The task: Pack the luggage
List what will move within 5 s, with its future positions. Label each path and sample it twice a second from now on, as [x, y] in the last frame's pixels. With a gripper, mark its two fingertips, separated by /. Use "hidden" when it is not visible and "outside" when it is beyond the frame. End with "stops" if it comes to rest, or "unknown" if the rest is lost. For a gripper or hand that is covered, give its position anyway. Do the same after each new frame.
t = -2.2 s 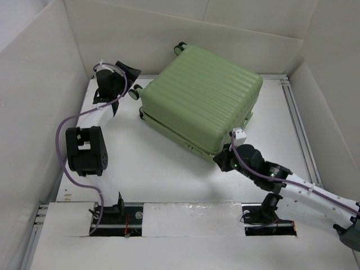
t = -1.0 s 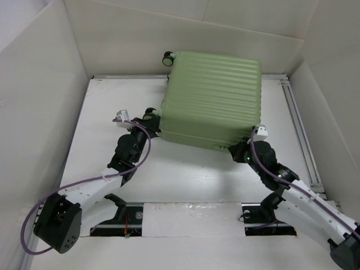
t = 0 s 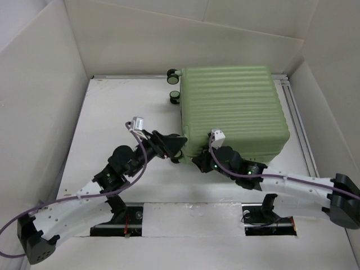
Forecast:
green hard-shell suitcase: [231, 114] [235, 117] [236, 117] [235, 115] [236, 104] [239, 96] [240, 100] [240, 100] [230, 97] [218, 93] [222, 96]
robot's left gripper: [174, 136]/[186, 137] [155, 100]/[167, 89] [168, 89]/[174, 83] [172, 82]/[175, 79] [152, 114]/[152, 114] [155, 90]/[162, 87] [172, 74]/[177, 69] [183, 74]/[187, 72] [168, 81]/[169, 78] [174, 134]/[174, 133] [196, 137]/[200, 141]
robot's right gripper: [192, 159]/[192, 159] [202, 167]/[202, 167] [203, 169]/[203, 169] [203, 167]/[203, 167] [218, 138]/[218, 138] [232, 146]/[232, 146] [230, 149]/[230, 149] [230, 149]/[230, 149] [227, 147]/[227, 147] [217, 135]/[217, 135] [229, 148]/[229, 148]

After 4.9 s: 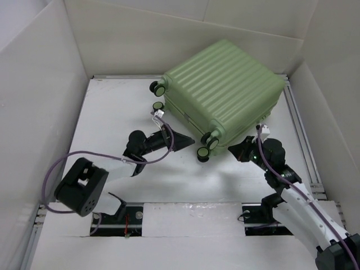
robot's left gripper: [192, 138]/[194, 140] [209, 132]/[220, 142] [217, 140]/[224, 145] [231, 144]/[238, 149] [226, 142]/[240, 150] [153, 110]/[169, 107] [151, 107]/[163, 102] [158, 93]/[172, 92] [163, 90]/[170, 92] [169, 104]/[176, 105] [213, 138]/[217, 140]
robot's right gripper: [229, 148]/[229, 148] [230, 148]/[230, 148] [231, 149]/[231, 149] [221, 148]/[221, 148] [223, 148]/[223, 148] [223, 152]/[223, 152] [223, 153]/[223, 153] [222, 153]/[222, 153] [224, 153]/[224, 153] [241, 142]/[241, 142] [241, 132]/[241, 132]

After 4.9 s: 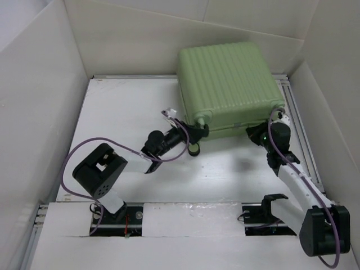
green hard-shell suitcase: [228, 92] [228, 97] [230, 102] [231, 108] [233, 109] [239, 95] [253, 88] [245, 94] stops
robot's left gripper: [202, 128]/[207, 130] [217, 142]/[220, 144] [220, 148]/[223, 148] [206, 146]/[217, 155] [204, 146]/[220, 154] [220, 132]/[234, 134] [245, 125]/[253, 126] [216, 135]/[229, 138] [165, 96]/[181, 90] [177, 94]/[189, 88] [185, 109]/[197, 106]
robot's right gripper: [246, 129]/[246, 129] [207, 147]/[207, 147] [209, 154]/[209, 154] [213, 169]/[213, 169] [219, 167]/[219, 167] [231, 147]/[231, 147] [236, 142]/[236, 142] [214, 150]/[220, 151] [223, 103]/[241, 104] [265, 51]/[280, 61] [260, 52]/[274, 59]

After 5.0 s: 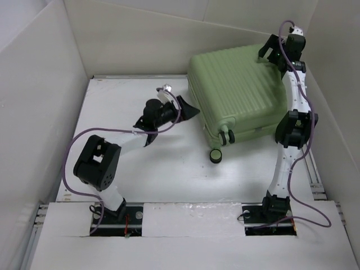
green hard-shell suitcase: [244, 96] [223, 102] [216, 106] [216, 106] [216, 106] [216, 106] [216, 106] [216, 106] [216, 106] [215, 104] [214, 101]
robot's left gripper: [188, 113]/[199, 110] [190, 135]/[201, 139] [203, 168]/[212, 174] [204, 163]/[211, 167] [215, 163]/[220, 165] [214, 163]/[216, 163] [188, 155]/[190, 155] [204, 169]/[215, 174] [210, 160]/[218, 162] [203, 157]/[204, 157] [175, 142]/[181, 141]
robot's right gripper: [259, 52]/[273, 59] [224, 55]/[239, 57] [240, 47]/[254, 54] [240, 104]/[251, 104] [223, 111]/[234, 111] [216, 113]/[228, 112] [216, 111]/[220, 111] [220, 109]/[225, 109] [219, 110]/[224, 110] [221, 110]/[225, 110] [222, 110]/[227, 110]

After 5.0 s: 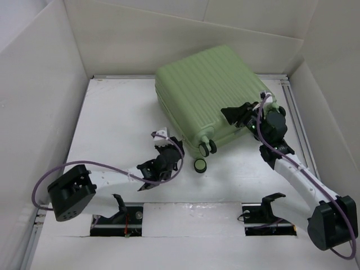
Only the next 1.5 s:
robot's left gripper: [175, 142]/[181, 141] [148, 141]/[164, 135] [138, 153]/[150, 150] [130, 152]/[141, 150]
robot's right gripper: [222, 110]/[227, 110] [228, 123]/[242, 122] [266, 133]/[277, 141] [266, 133]/[277, 145]

